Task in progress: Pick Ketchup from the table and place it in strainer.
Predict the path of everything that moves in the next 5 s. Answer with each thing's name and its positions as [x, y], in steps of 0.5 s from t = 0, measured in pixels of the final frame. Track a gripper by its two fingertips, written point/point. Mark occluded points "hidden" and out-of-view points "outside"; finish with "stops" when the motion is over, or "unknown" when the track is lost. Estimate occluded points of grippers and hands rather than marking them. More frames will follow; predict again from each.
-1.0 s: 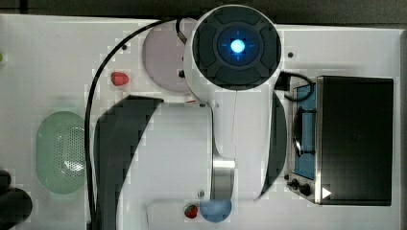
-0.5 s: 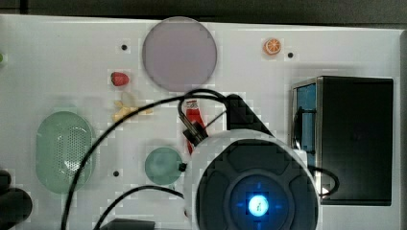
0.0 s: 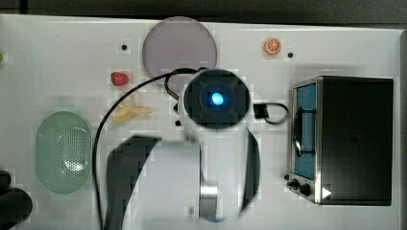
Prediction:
red ketchup bottle: [196, 130] hidden hidden hidden hidden hidden [188, 114] [108, 120] [66, 149] [63, 154] [68, 155]
gripper: [221, 141]/[190, 118] [215, 142]/[186, 133] [214, 128]/[185, 130] [213, 132]/[187, 135] [208, 137]/[185, 141] [211, 141]/[192, 143] [202, 115]/[177, 120] [117, 124]/[89, 128] [67, 161]/[43, 164] [64, 164]/[41, 166] [77, 156]/[46, 156]

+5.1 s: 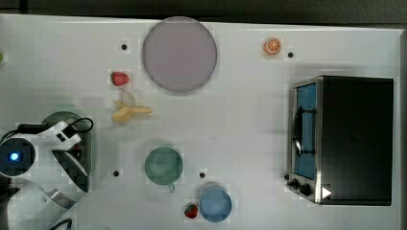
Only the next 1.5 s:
gripper: [77, 154]/[45, 152] [92, 150]/[58, 144] [142, 123]/[106, 101] [246, 133]/[221, 97]

